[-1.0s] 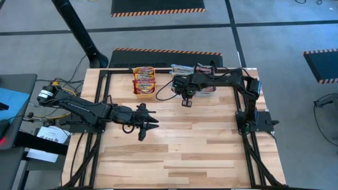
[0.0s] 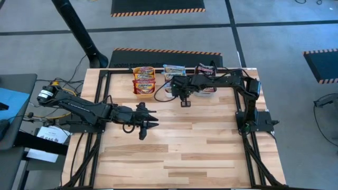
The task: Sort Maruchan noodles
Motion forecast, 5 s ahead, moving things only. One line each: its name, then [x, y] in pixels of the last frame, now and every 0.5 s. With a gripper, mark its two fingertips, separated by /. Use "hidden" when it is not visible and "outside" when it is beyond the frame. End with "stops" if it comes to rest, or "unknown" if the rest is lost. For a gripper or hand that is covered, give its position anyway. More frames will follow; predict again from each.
robot's left gripper: [159, 120]/[159, 124] [158, 120]/[159, 124] [158, 121]/[158, 124] [150, 117]/[150, 121] [138, 124]/[136, 128] [136, 127]/[135, 131] [134, 129]/[132, 133] [132, 129]/[131, 133] [134, 124]/[133, 128] stops
robot's right gripper: [181, 94]/[181, 94] [180, 95]/[180, 93] [181, 94]/[181, 91] [191, 93]/[191, 90] [198, 95]/[198, 92] [204, 113]/[204, 110] [204, 121]/[203, 118] [203, 123]/[203, 120] [204, 123]/[203, 120] [207, 118]/[207, 116] [207, 117]/[207, 114]

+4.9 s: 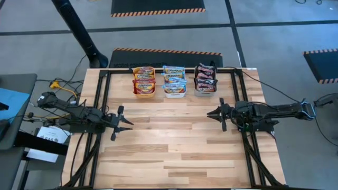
robot's left gripper: [134, 125]/[133, 129] [134, 125]/[133, 129] [132, 119]/[131, 123] [132, 113]/[132, 117] stops
robot's right gripper: [207, 117]/[207, 114] [207, 117]/[207, 114] [210, 112]/[210, 109] [211, 108]/[211, 106] stops

